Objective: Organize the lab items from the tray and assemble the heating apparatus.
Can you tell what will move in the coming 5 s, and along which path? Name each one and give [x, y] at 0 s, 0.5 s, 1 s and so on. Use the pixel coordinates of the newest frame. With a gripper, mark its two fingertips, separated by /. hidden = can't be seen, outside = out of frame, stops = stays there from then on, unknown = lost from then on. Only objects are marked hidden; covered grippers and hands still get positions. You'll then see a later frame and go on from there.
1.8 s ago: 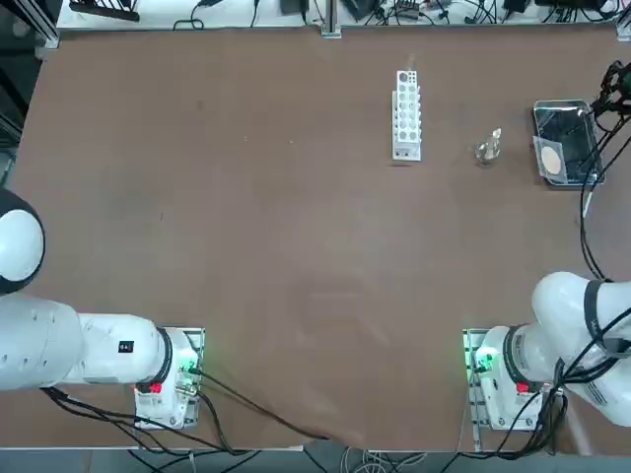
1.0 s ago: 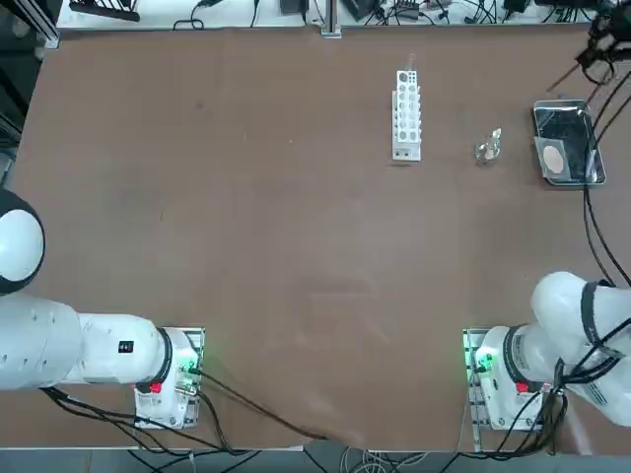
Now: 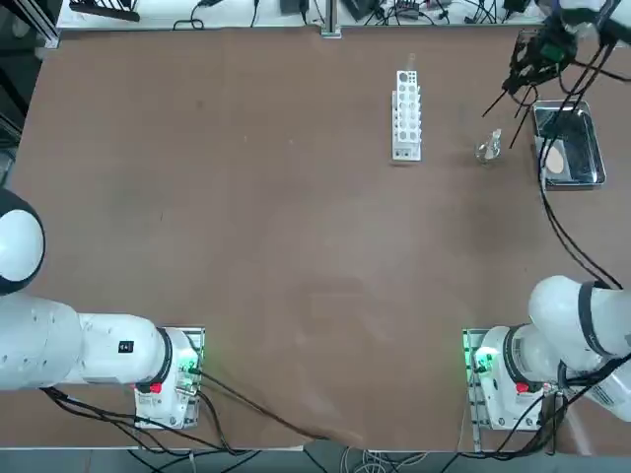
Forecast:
black wire tripod stand: [515, 108] [507, 119] [497, 127] [496, 131] [497, 133] [491, 135] [484, 137] stops
right gripper: [505, 87]/[511, 93] [497, 101]/[503, 105] [488, 110]/[494, 115] [486, 115]/[492, 120] [487, 118]/[493, 123] [485, 116]/[498, 124] [483, 114]/[504, 125] [508, 111]/[533, 114] [529, 112]/[555, 111] [530, 129]/[552, 127] [529, 145]/[552, 140]

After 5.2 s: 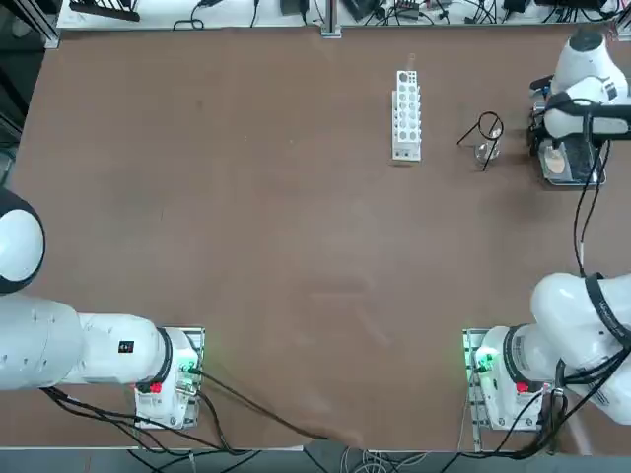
square wire gauze with beige centre: [554, 160] [556, 161] [556, 161] [556, 161] [556, 161] [555, 162] [555, 161] [557, 156] [559, 151] [564, 128] [563, 98]
right gripper: [531, 154]/[555, 147] [528, 157]/[549, 152] [531, 156]/[551, 152] [532, 156]/[551, 152] [533, 157]/[549, 154] [538, 158]/[545, 155] [538, 157]/[545, 154] [545, 147]/[551, 145] [551, 137]/[557, 135] [559, 112]/[564, 111] [556, 83]/[561, 83]

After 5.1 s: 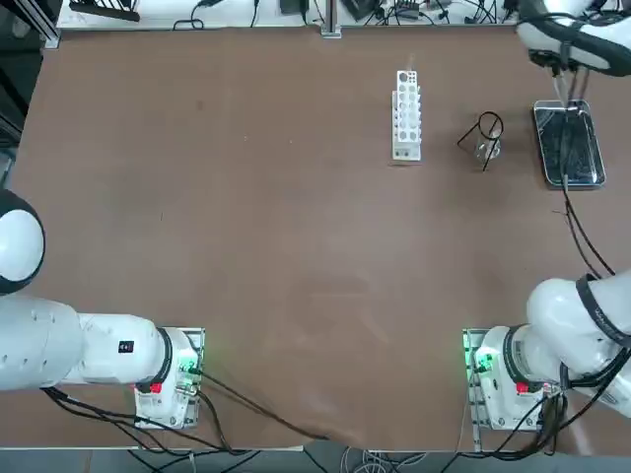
square wire gauze with beige centre: [562, 90] [532, 87] [509, 108] [506, 115] [503, 123] [500, 128] [498, 130] [498, 130] [495, 133] stops
right gripper: [554, 76]/[559, 76] [519, 77]/[524, 77] [497, 95]/[501, 95] [489, 105]/[492, 103] [483, 116]/[485, 113] [480, 123]/[482, 120] [479, 126]/[481, 123] [478, 127]/[480, 124] stops

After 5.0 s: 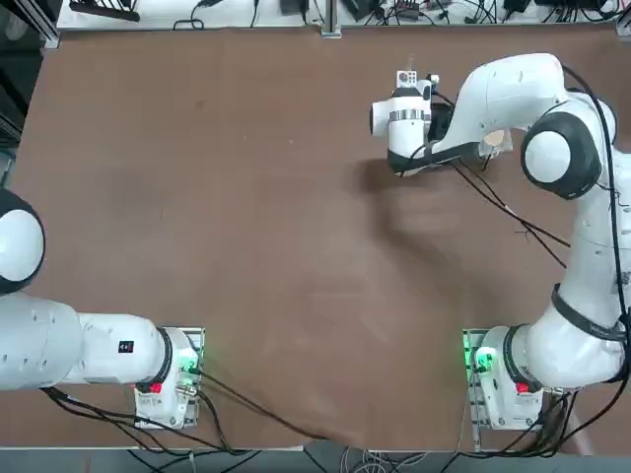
right gripper: [474, 130]/[476, 127] [474, 128]/[476, 124] [473, 133]/[477, 122] [472, 135]/[477, 118] [469, 131]/[476, 111] [464, 124]/[472, 104] [466, 92]/[477, 75] [471, 55]/[487, 51] [473, 35]/[491, 42] outside outside

